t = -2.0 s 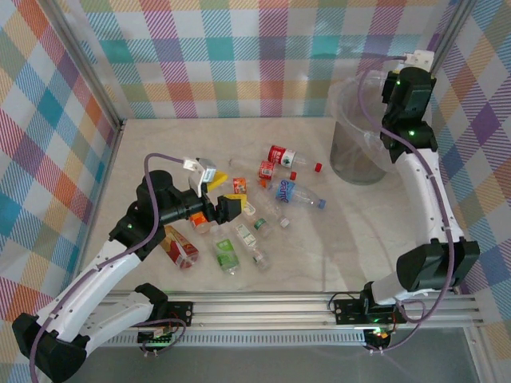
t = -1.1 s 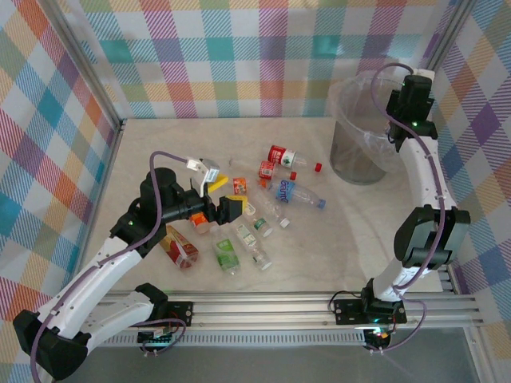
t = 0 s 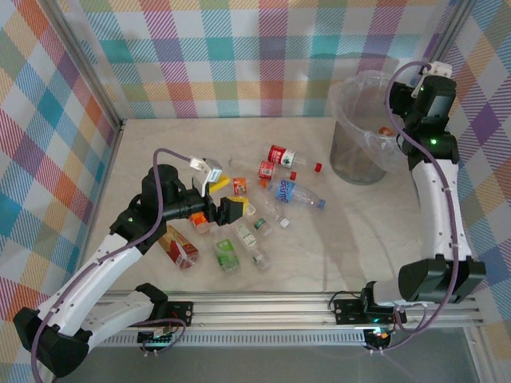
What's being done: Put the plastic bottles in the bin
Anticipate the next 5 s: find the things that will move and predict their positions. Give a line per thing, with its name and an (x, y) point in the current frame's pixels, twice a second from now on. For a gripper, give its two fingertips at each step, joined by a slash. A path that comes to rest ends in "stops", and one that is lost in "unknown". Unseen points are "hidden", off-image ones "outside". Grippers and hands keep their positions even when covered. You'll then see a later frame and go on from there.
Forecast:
clear bottle with white label: (251, 245) (251, 245) (251, 245) (250, 245) (248, 244) (245, 240) (246, 238) (248, 231) (255, 206) (278, 167) (319, 136)
robot's left gripper: (230, 181)/(247, 201) (221, 185)/(239, 208) (209, 207)/(226, 232) (208, 206)/(226, 232) (207, 206)/(224, 232) (207, 206)/(225, 232) (207, 206)/(225, 232) (208, 206)/(225, 232) (206, 203)/(225, 228) (206, 196)/(225, 219) (230, 184)/(243, 211)
robot's right gripper: (399, 85)/(427, 93) (328, 142)/(351, 140) (279, 217)/(295, 209) (251, 245)/(265, 238) (240, 245)/(255, 237) (231, 243)/(249, 233) (231, 245)/(250, 235) (236, 241)/(250, 233) (241, 212)/(256, 206) (265, 171)/(281, 166) (303, 130)/(321, 127)

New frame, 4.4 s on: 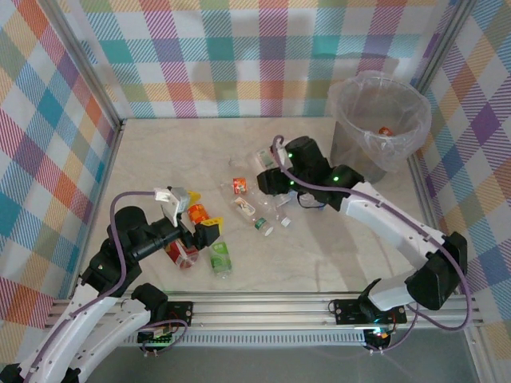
clear bottle with white label: (270, 173) (310, 143) (351, 112) (378, 97) (367, 113) hidden hidden hidden hidden hidden hidden
robot's left gripper: (202, 196)/(223, 217) (225, 188)/(239, 214) (248, 179)/(258, 207) (248, 181)/(258, 207) (246, 181)/(258, 207) (242, 181)/(255, 209) (231, 186)/(246, 216) (204, 188)/(224, 219) (182, 208)/(206, 233) (177, 212)/(202, 236) (177, 213)/(201, 238)
robot's right gripper: (261, 180)/(276, 175) (293, 138)/(310, 134) (342, 98)/(360, 98) (369, 96)/(385, 100) (359, 106)/(380, 112) (359, 101)/(383, 108) (319, 134)/(340, 134) (269, 202)/(286, 198) (232, 237)/(251, 232) (211, 250)/(234, 244) (208, 254)/(231, 247)

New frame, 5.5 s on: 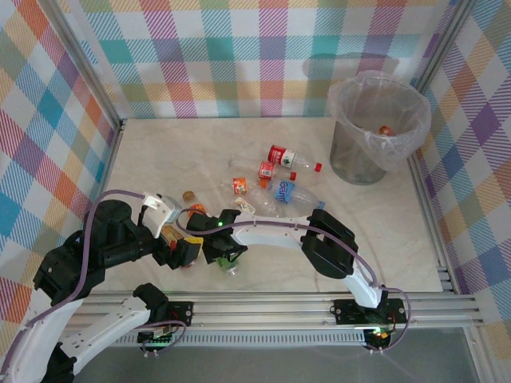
green label bottle: (222, 251) (224, 249) (245, 218) (281, 173) (333, 116) (363, 91) (368, 100) (363, 112) hidden hidden hidden
robot's left gripper: (180, 215)/(203, 239) (188, 213)/(209, 238) (203, 203)/(221, 230) (228, 185)/(244, 210) (240, 181)/(254, 207) (237, 184)/(253, 209) (236, 188)/(252, 212) (236, 188)/(252, 212) (236, 188)/(252, 212) (233, 190)/(250, 213) (218, 200)/(237, 223)
robot's right gripper: (214, 255)/(235, 247) (218, 252)/(233, 245) (231, 225)/(248, 220) (272, 177)/(289, 174) (326, 115)/(345, 117) (355, 87)/(373, 91) (362, 100)/(378, 105) (353, 109)/(377, 116) (351, 108)/(380, 115) (353, 122)/(383, 131) (285, 180)/(313, 176)

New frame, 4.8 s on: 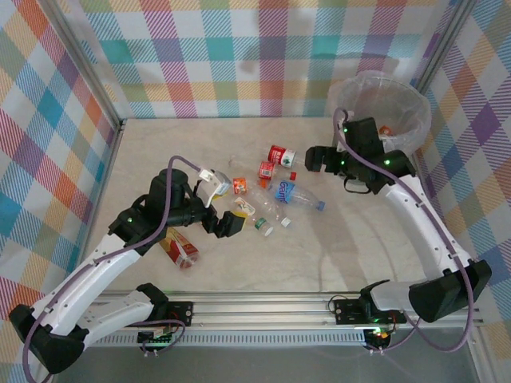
bottle with green neck band: (251, 214) (251, 214) (251, 214) (251, 214) (250, 213) (249, 210) (249, 205) (263, 178) (299, 134) (349, 97) (372, 93)
plain clear bottle with white cap: (269, 206) (269, 206) (269, 206) (269, 205) (270, 203) (270, 202) (273, 201) (277, 200) stops
robot's left gripper: (228, 193)/(246, 216) (200, 205)/(222, 228) (200, 215)/(221, 237) (201, 216)/(223, 236) (202, 215)/(223, 235) (202, 215)/(224, 236) (206, 211)/(227, 232) (226, 186)/(246, 206) (250, 164)/(266, 186) (264, 172)/(274, 196) (262, 173)/(273, 197)
robot's right gripper: (311, 158)/(341, 161) (258, 200)/(283, 192) (244, 219)/(261, 210) (242, 218)/(258, 209) (239, 218)/(256, 207) (239, 218)/(253, 209) (235, 205)/(250, 196) (249, 177)/(265, 170) (287, 131)/(306, 126) (350, 84)/(372, 84) (388, 83)/(408, 86)

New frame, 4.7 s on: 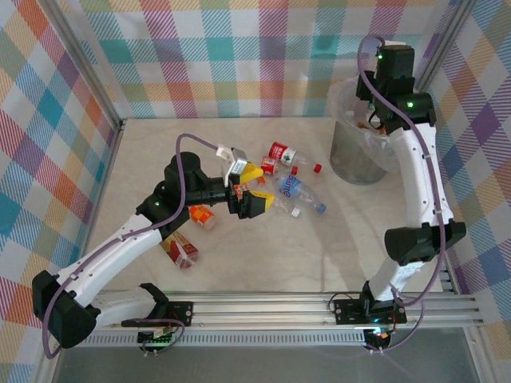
bottle with green neck band: (370, 86) (373, 98) (375, 109) (377, 116) hidden hidden hidden hidden hidden hidden hidden
robot's left gripper: (263, 174)/(274, 197) (261, 173)/(272, 197) (260, 175)/(271, 199) (260, 176)/(271, 200) (259, 176)/(271, 201) (257, 179)/(269, 203) (255, 181)/(267, 206) (230, 196)/(244, 225) (218, 210)/(234, 237) stops
robot's right gripper: (369, 79)/(390, 81) (391, 89)/(411, 93) (374, 105)/(395, 112) (369, 107)/(396, 120) (361, 104)/(392, 114) (329, 113)/(361, 117) (284, 164)/(309, 158) (267, 189)/(283, 181) (268, 200)/(282, 191) (267, 202)/(281, 193) (265, 206)/(280, 196)

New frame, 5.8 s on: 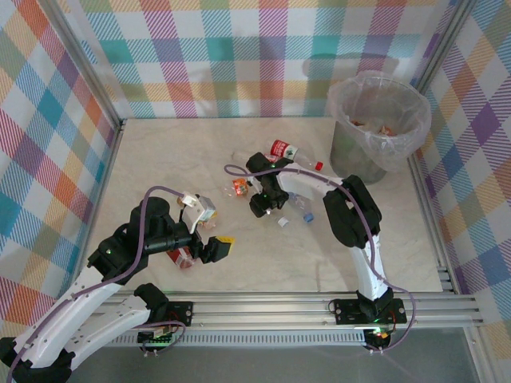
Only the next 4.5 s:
plain clear bottle with white cap: (268, 205) (268, 194) (276, 170) (298, 135) (348, 100) (374, 102) (383, 105) (375, 116) hidden hidden
robot's left gripper: (217, 214)/(234, 239) (219, 208)/(236, 232) (232, 184)/(252, 205) (250, 161)/(269, 180) (258, 164)/(275, 184) (258, 169)/(274, 190) (258, 169)/(274, 191) (257, 170)/(273, 193) stops
robot's right gripper: (260, 212)/(273, 203) (257, 197)/(272, 189) (259, 173)/(275, 165) (287, 130)/(307, 125) (350, 88)/(373, 91) (375, 94)/(395, 99) (385, 102)/(403, 112) (367, 100)/(384, 116) (363, 96)/(381, 116) (358, 97)/(381, 111)

